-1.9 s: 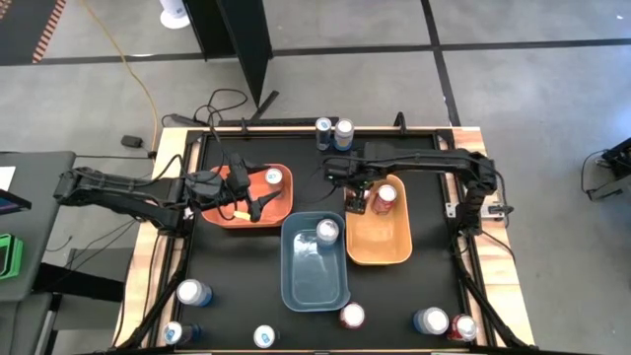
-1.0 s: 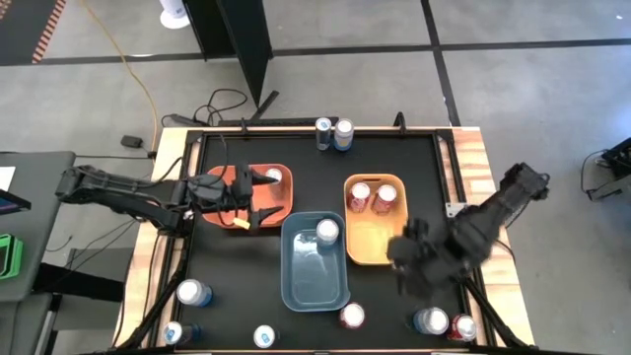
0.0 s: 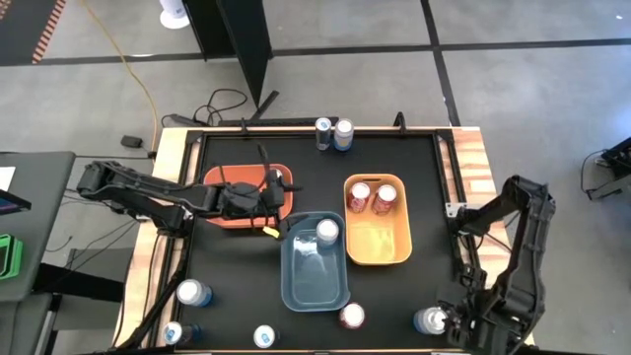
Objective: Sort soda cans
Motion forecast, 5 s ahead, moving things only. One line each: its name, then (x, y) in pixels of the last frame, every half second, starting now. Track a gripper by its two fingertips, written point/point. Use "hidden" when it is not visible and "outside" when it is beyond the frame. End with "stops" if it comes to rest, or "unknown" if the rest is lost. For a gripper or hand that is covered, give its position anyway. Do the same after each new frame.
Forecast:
blue and silver soda can: (430, 320) (430, 320) (430, 320) (430, 320) hidden hidden hidden hidden hidden (330, 238) hidden
left gripper: (303, 188)/(308, 216) (304, 188)/(309, 216) (304, 188)/(309, 216) (304, 188)/(309, 216) (304, 188)/(309, 216) (304, 188)/(309, 216) (301, 187)/(306, 214) (294, 183)/(301, 210) (287, 179)/(295, 206) (281, 175)/(290, 203) (275, 174)/(285, 200)
right gripper: (445, 331)/(438, 304) (435, 334)/(426, 308) (434, 334)/(425, 308) (435, 333)/(427, 309) (434, 333)/(426, 309) (433, 332)/(425, 309) (419, 321)/(412, 299) (388, 294)/(382, 272) (356, 267)/(352, 246) (330, 250)/(327, 228) (326, 257)/(322, 235)

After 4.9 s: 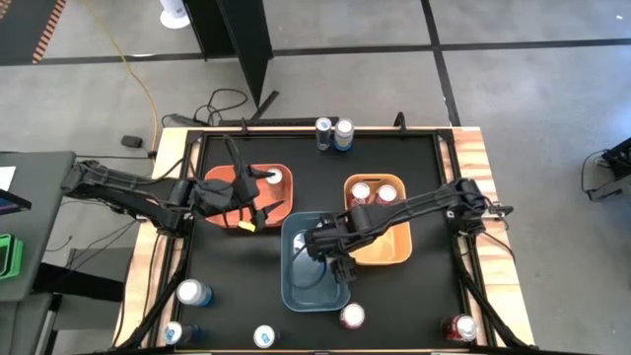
left gripper: (275, 174)/(285, 200) (274, 175)/(284, 201) (274, 175)/(284, 201) (274, 175)/(284, 201) (274, 175)/(284, 201) (274, 175)/(284, 201) (274, 175)/(284, 201) (274, 175)/(284, 201) (274, 176)/(284, 202) (282, 183)/(288, 212) (317, 213)/(315, 243)
right gripper: (326, 255)/(322, 234) (326, 262)/(322, 241) (329, 265)/(325, 244) (329, 267)/(325, 244) (330, 269)/(324, 244) (332, 273)/(324, 245) (332, 276)/(324, 246) (346, 302)/(334, 277) (373, 334)/(357, 312) (398, 344)/(382, 321) (395, 341)/(378, 319)

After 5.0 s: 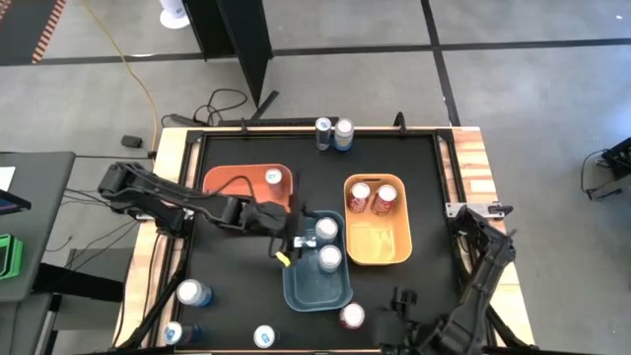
left gripper: (319, 215)/(317, 246) (309, 210)/(308, 240) (290, 200)/(291, 231) (279, 192)/(281, 223) stops
right gripper: (394, 341)/(378, 319) (371, 335)/(354, 312) (360, 330)/(343, 306) (359, 329)/(343, 304) (360, 328)/(345, 304) (359, 324)/(346, 305) (359, 320)/(347, 300) (356, 303)/(345, 284) (341, 259)/(335, 237) (345, 240)/(340, 218) (367, 227)/(363, 206)

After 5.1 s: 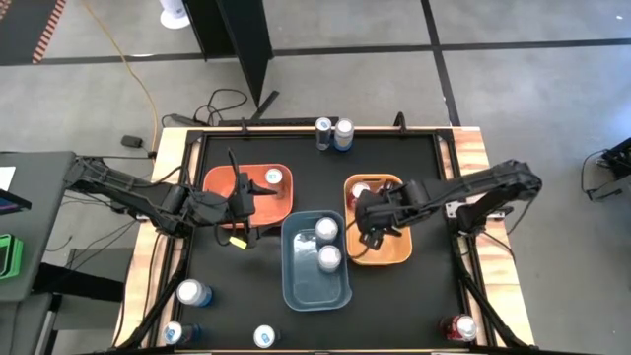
left gripper: (279, 192)/(281, 223) (279, 192)/(281, 223) (279, 192)/(281, 223) (279, 192)/(281, 223) (279, 192)/(281, 223) (279, 192)/(281, 223) (279, 192)/(281, 223) (279, 192)/(281, 223) (294, 200)/(293, 232) (326, 211)/(322, 244) (330, 207)/(327, 240)
right gripper: (371, 226)/(367, 204) (364, 226)/(360, 204) (362, 227)/(358, 204) (362, 228)/(358, 203) (362, 230)/(358, 202) (371, 238)/(367, 210) (379, 245)/(376, 217) (384, 251)/(381, 223) (406, 264)/(398, 237) (455, 303)/(441, 282) (463, 318)/(443, 298)

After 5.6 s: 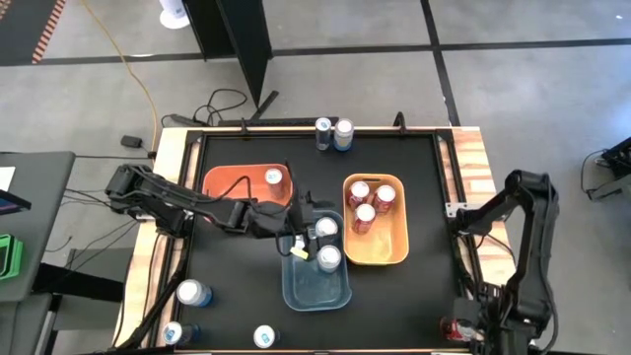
red soda can: (459, 327) hidden hidden hidden hidden (412, 283) hidden hidden hidden hidden hidden
left gripper: (335, 203)/(333, 236) (334, 209)/(335, 241) (333, 216)/(338, 246) (332, 217)/(338, 248) (331, 217)/(337, 248) (321, 209)/(322, 241) (310, 202)/(315, 234) (313, 197)/(317, 229) (317, 192)/(318, 222) (318, 190)/(318, 220) (313, 185)/(313, 214)
right gripper: (472, 336)/(447, 318) (470, 336)/(449, 318) (469, 336)/(451, 318) (466, 336)/(451, 318) (451, 324)/(438, 304) (413, 283)/(405, 262) (389, 238)/(385, 217) (385, 226)/(381, 204) (382, 227)/(379, 205) (381, 228)/(379, 204) (377, 227)/(376, 199)

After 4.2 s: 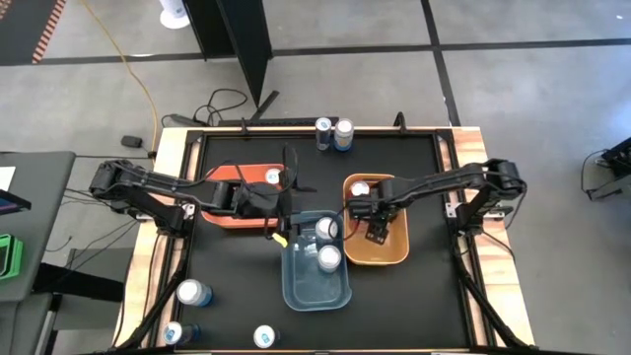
left gripper: (318, 190)/(318, 220) (318, 190)/(318, 220) (308, 180)/(308, 207) (296, 165)/(295, 192) (299, 154)/(303, 172) (306, 145)/(315, 150) (313, 135)/(328, 128) stops
right gripper: (381, 227)/(379, 205) (381, 229)/(379, 203) (374, 224)/(373, 196) (370, 224)/(370, 196) (367, 234)/(368, 205) (365, 246)/(366, 215) (362, 258)/(364, 226) (362, 259)/(364, 227) (363, 258)/(365, 226) (362, 255)/(365, 224) (361, 252)/(365, 222)

